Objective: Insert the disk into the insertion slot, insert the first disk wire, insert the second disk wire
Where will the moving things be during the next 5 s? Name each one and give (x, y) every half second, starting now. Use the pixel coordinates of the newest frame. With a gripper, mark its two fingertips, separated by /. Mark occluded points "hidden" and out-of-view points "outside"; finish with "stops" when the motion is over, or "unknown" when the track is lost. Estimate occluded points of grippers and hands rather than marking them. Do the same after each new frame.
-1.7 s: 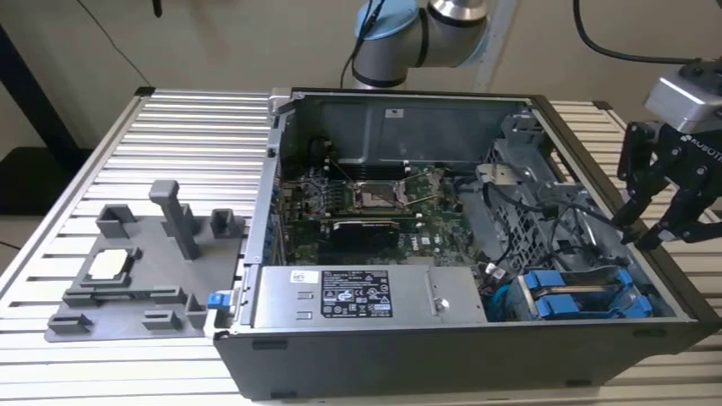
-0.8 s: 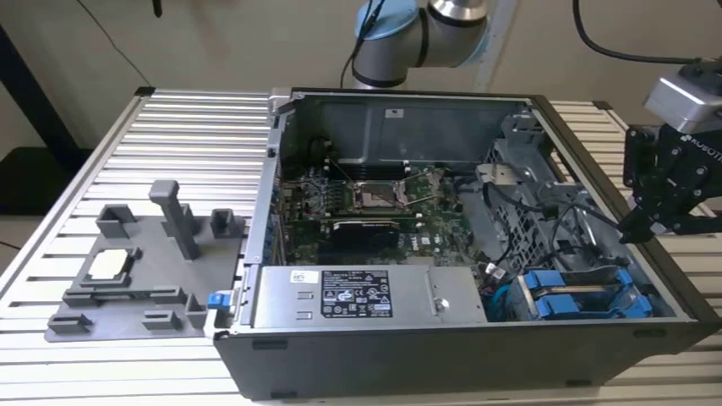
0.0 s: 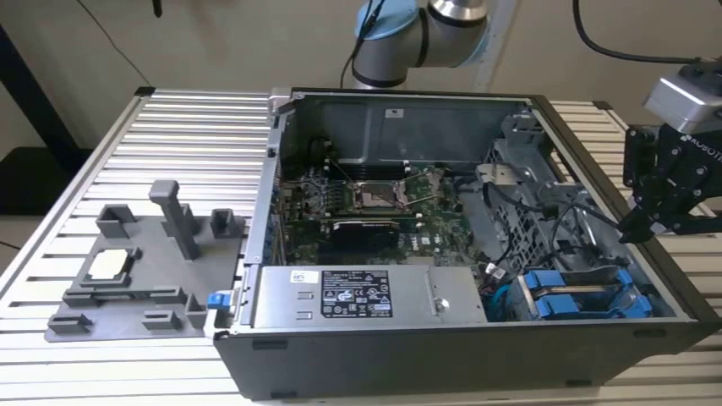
gripper: (629, 231)/(635, 238) (628, 231)/(635, 238) (626, 233)/(632, 241) (622, 239)/(629, 246) (622, 248)/(629, 255) (624, 257)/(631, 265) (625, 261)/(633, 269) (621, 263)/(628, 271) stops

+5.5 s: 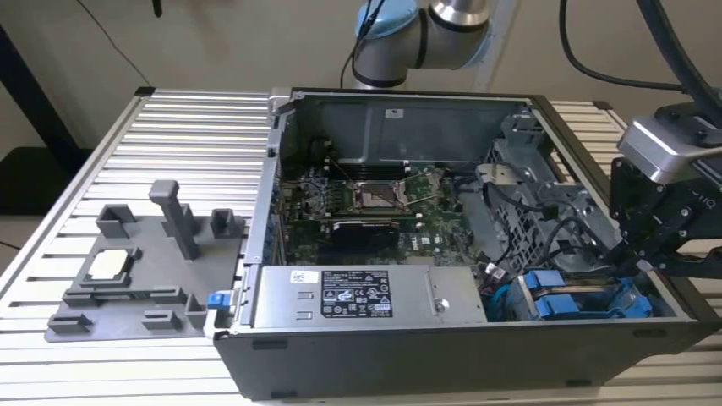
gripper: (617, 264)/(624, 272) (617, 265)/(623, 273) (614, 266)/(621, 274) (606, 266)/(612, 273) (603, 265)/(609, 272) (601, 266)/(607, 273) stops

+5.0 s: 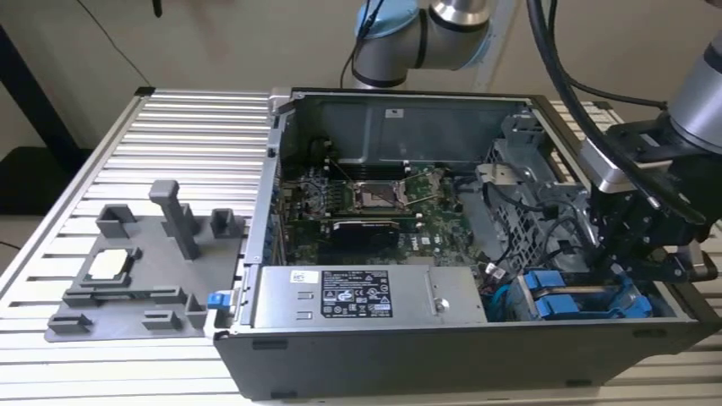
gripper: (597, 267)/(603, 275) (597, 269)/(602, 276) (594, 272)/(599, 280) (592, 274)/(597, 282) (594, 267)/(603, 280) (600, 260)/(609, 273) (605, 255)/(614, 268) (617, 241)/(627, 255) (629, 228)/(640, 242) stops

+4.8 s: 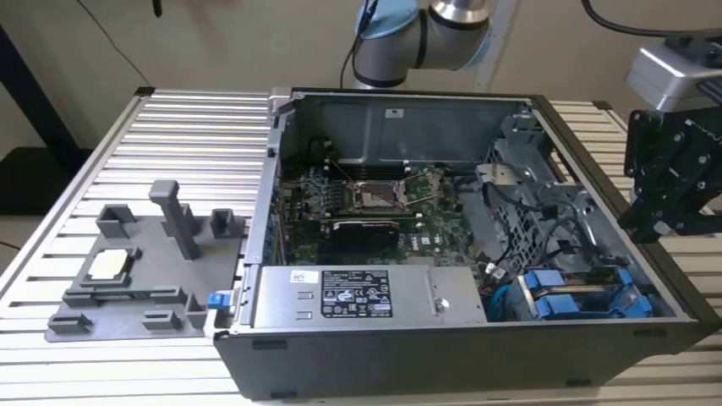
gripper: (630, 226)/(641, 240) (623, 225)/(634, 238) (607, 223)/(617, 237) (586, 222)/(596, 235) (570, 217)/(579, 230) (561, 208)/(569, 220) (553, 204)/(562, 216) (548, 204)/(557, 216) (544, 205)/(553, 217) stops

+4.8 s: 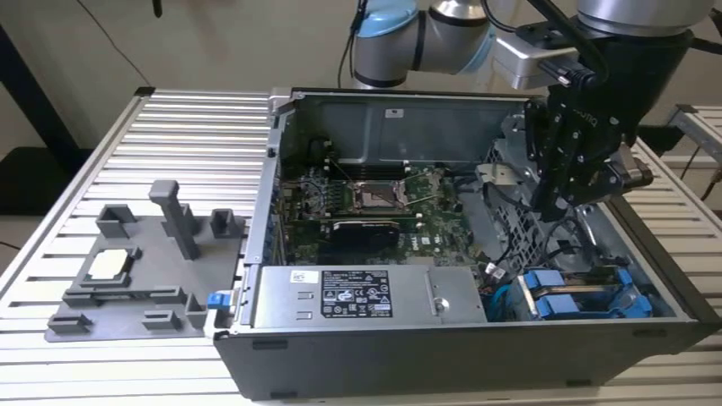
black disk power cable: (520, 204) (520, 204) (520, 204) (520, 204) (520, 204) (520, 204) (520, 205) (521, 205) (524, 208) (528, 211) (535, 215)
gripper: (540, 209)/(550, 220) (541, 209)/(550, 220) (542, 210)/(551, 221) (542, 210)/(551, 221) (544, 213)/(548, 218) (544, 213)/(548, 218) (544, 213)/(548, 218) (545, 214)/(548, 218) (551, 220)/(554, 225) (560, 231)/(563, 236) (571, 242)/(575, 247)

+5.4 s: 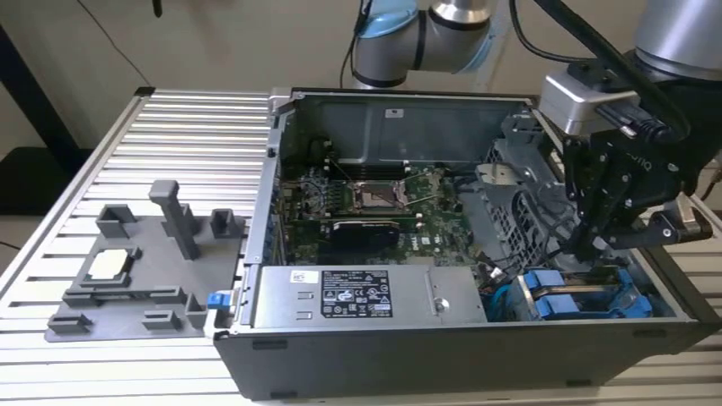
gripper: (581, 252)/(586, 258) (594, 267)/(598, 273) (596, 272)/(601, 277) (596, 271)/(600, 276) (589, 261)/(593, 267) (583, 251)/(587, 257) (578, 251)/(582, 256) (574, 251)/(577, 256) (580, 251)/(583, 257) (588, 253)/(592, 258) (591, 253)/(594, 259)

